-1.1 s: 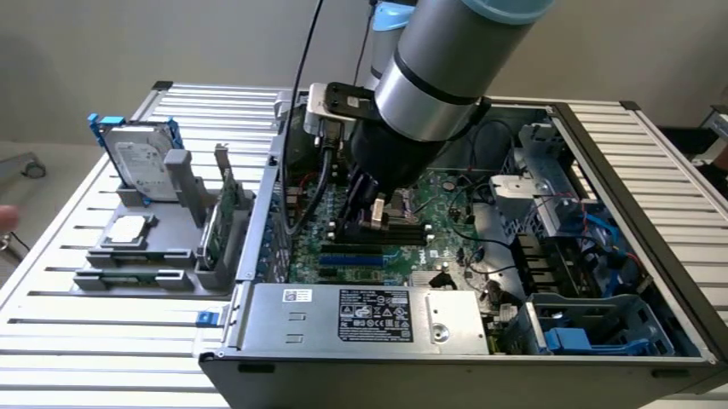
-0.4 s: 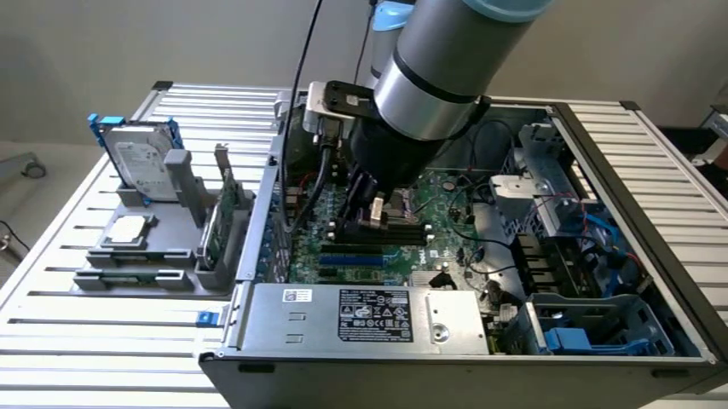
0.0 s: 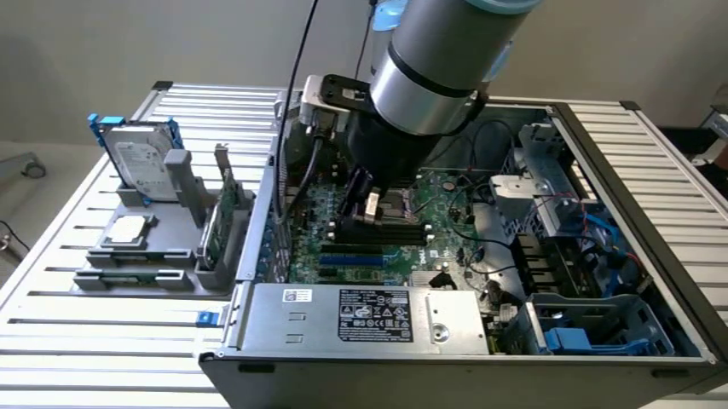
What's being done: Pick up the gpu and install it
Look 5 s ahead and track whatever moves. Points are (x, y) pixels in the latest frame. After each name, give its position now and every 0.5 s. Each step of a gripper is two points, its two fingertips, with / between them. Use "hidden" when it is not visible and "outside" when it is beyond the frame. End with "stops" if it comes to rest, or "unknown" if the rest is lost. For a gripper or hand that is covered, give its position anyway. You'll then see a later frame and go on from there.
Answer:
gripper: (345, 215)/(343, 232) (344, 208)/(340, 224) (343, 197)/(335, 211) (343, 182)/(330, 194) (344, 164)/(326, 172) (345, 149)/(325, 152) (347, 137)/(325, 138) (348, 129)/(326, 128) stops

